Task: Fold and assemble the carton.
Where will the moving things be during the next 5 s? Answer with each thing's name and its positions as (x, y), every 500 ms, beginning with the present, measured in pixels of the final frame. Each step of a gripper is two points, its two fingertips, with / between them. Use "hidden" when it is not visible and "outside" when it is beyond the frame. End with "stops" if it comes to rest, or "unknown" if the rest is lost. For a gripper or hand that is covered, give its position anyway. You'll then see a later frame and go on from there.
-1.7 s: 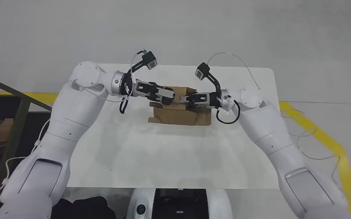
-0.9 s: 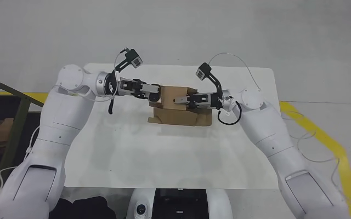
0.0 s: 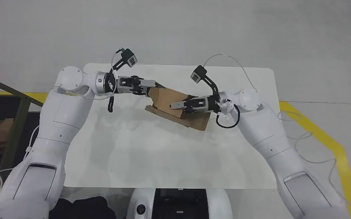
brown cardboard carton: (178, 108) (176, 107) (175, 108) (173, 110) (170, 113) (168, 116) (167, 117) (170, 112) (174, 103) (178, 95) (180, 89)
robot's left gripper: (158, 90)/(157, 84) (156, 89)/(151, 79) (157, 90)/(148, 78) (157, 84)/(146, 73) (162, 86)/(152, 74) (163, 92)/(155, 79) (164, 96)/(157, 82) (157, 87)/(144, 73) (159, 93)/(147, 81) (158, 95)/(145, 85) (162, 99)/(149, 89)
robot's right gripper: (170, 106)/(170, 106) (169, 106)/(169, 106) (168, 107)/(168, 107) (165, 111)/(165, 111) (163, 114)/(163, 114) (161, 116)/(161, 116) (162, 113)/(162, 113) (164, 109)/(164, 109) (168, 99)/(168, 99) (174, 90)/(174, 90) (174, 87)/(174, 87)

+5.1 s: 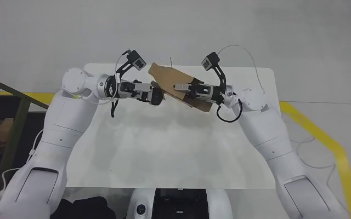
brown cardboard carton: (181, 88) (179, 86) (178, 86) (187, 94) (194, 107) (196, 109) stops
robot's left gripper: (163, 98)/(151, 88) (164, 97)/(152, 87) (165, 97)/(153, 88) (155, 92)/(139, 82) (152, 97)/(137, 85) (152, 93)/(143, 91) (148, 92)/(143, 97) (147, 85)/(147, 94) (148, 80)/(149, 100) (144, 71)/(151, 101) (143, 71)/(151, 101)
robot's right gripper: (174, 86)/(174, 86) (171, 87)/(171, 87) (170, 87)/(170, 88) (179, 90)/(179, 90) (185, 113)/(185, 113) (189, 114)/(189, 114) stops

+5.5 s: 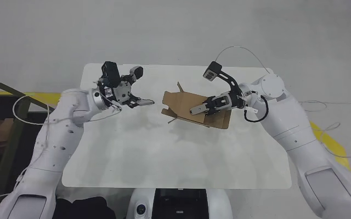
robot's left gripper: (143, 69)/(154, 104) (143, 76)/(148, 117) (148, 85)/(149, 126) (149, 89)/(151, 128) (161, 106)/(158, 145) (170, 105)/(163, 146) (175, 105)/(167, 147) (177, 106)/(168, 148) (176, 105)/(167, 147) (176, 102)/(168, 146) (176, 101)/(169, 145)
robot's right gripper: (190, 112)/(190, 112) (190, 112)/(190, 112) (190, 112)/(190, 112) (189, 114)/(189, 114) (188, 113)/(188, 113) (185, 113)/(185, 114) stops

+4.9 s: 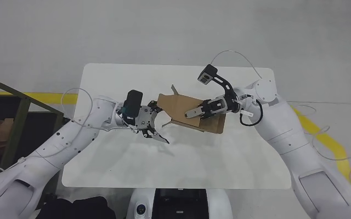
brown cardboard carton: (192, 113) (192, 113) (192, 114) (193, 114) (193, 114) (193, 114) (193, 114) (192, 115) (190, 118) (187, 122) (187, 121)
robot's left gripper: (176, 101)/(168, 145) (176, 99)/(169, 142) (177, 107)/(174, 130) (173, 103)/(170, 125) (173, 103)/(171, 120) (174, 103)/(172, 121) (175, 104)/(173, 124) (169, 97)/(168, 117) (152, 74)/(157, 110) (149, 66)/(157, 99) (160, 72)/(164, 103)
robot's right gripper: (185, 116)/(185, 116) (185, 116)/(185, 116) (185, 116)/(185, 116) (185, 116)/(185, 117) (186, 117)/(185, 117) (186, 116)/(185, 116) (185, 116)/(185, 116) (186, 116)/(186, 116) (183, 123)/(183, 123) (180, 128)/(180, 128) (180, 126)/(180, 126)

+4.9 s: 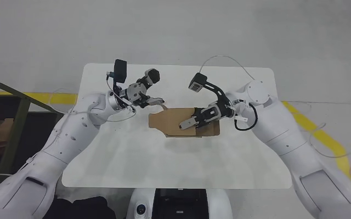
brown cardboard carton: (187, 122) (188, 120) (188, 119) (187, 120) (188, 120) (192, 116) (193, 116) (191, 117) (193, 114) (194, 114) (196, 114)
robot's left gripper: (158, 72)/(163, 103) (164, 78)/(166, 111) (168, 83)/(169, 117) (169, 83)/(170, 117) (170, 83)/(171, 118) (163, 81)/(164, 115) (166, 88)/(167, 126) (171, 88)/(171, 127) (164, 84)/(166, 121) (155, 78)/(158, 113) (160, 77)/(167, 105)
robot's right gripper: (180, 127)/(180, 127) (181, 123)/(181, 123) (181, 124)/(180, 124) (180, 126)/(180, 126) (180, 126)/(179, 126) (186, 120)/(186, 120) (186, 120)/(186, 120) (184, 122)/(184, 122) (186, 115)/(186, 115) (189, 114)/(189, 114) (185, 116)/(185, 116)

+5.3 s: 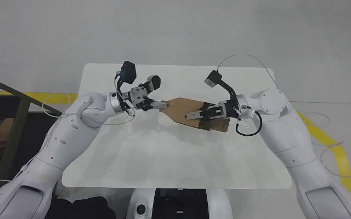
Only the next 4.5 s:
brown cardboard carton: (197, 114) (197, 115) (198, 116) (198, 115) (198, 114) (200, 114) (198, 117) (190, 124) (187, 126) (193, 125)
robot's left gripper: (160, 79)/(168, 107) (163, 82)/(170, 109) (168, 85)/(174, 112) (172, 88)/(175, 114) (176, 88)/(179, 115) (166, 81)/(171, 107) (163, 82)/(169, 119) (160, 99)/(163, 133) (159, 103)/(160, 136) (159, 104)/(160, 137)
robot's right gripper: (185, 117)/(185, 117) (186, 118)/(186, 117) (184, 119)/(184, 119) (183, 118)/(183, 118) (184, 118)/(183, 118) (186, 117)/(186, 117) (184, 116)/(184, 116) (174, 124)/(174, 124) (171, 126)/(171, 126) (174, 113)/(186, 126)

